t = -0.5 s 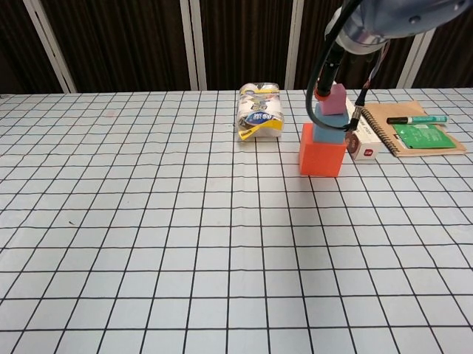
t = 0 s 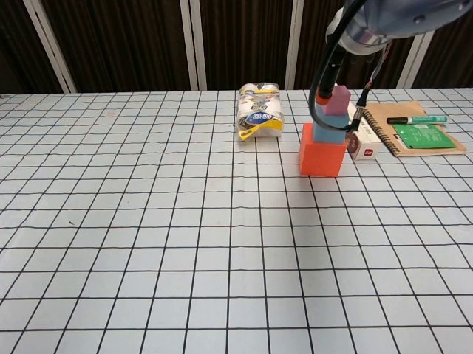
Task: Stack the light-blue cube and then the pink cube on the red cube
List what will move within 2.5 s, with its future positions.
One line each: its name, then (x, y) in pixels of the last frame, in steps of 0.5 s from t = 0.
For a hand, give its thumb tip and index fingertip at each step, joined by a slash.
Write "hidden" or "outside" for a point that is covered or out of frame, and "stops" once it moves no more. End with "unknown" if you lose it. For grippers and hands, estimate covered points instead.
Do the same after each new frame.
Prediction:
robot hand: (322, 102)/(336, 87) (309, 98)/(314, 60) (313, 96)/(308, 30) (375, 94)/(352, 1) outside outside

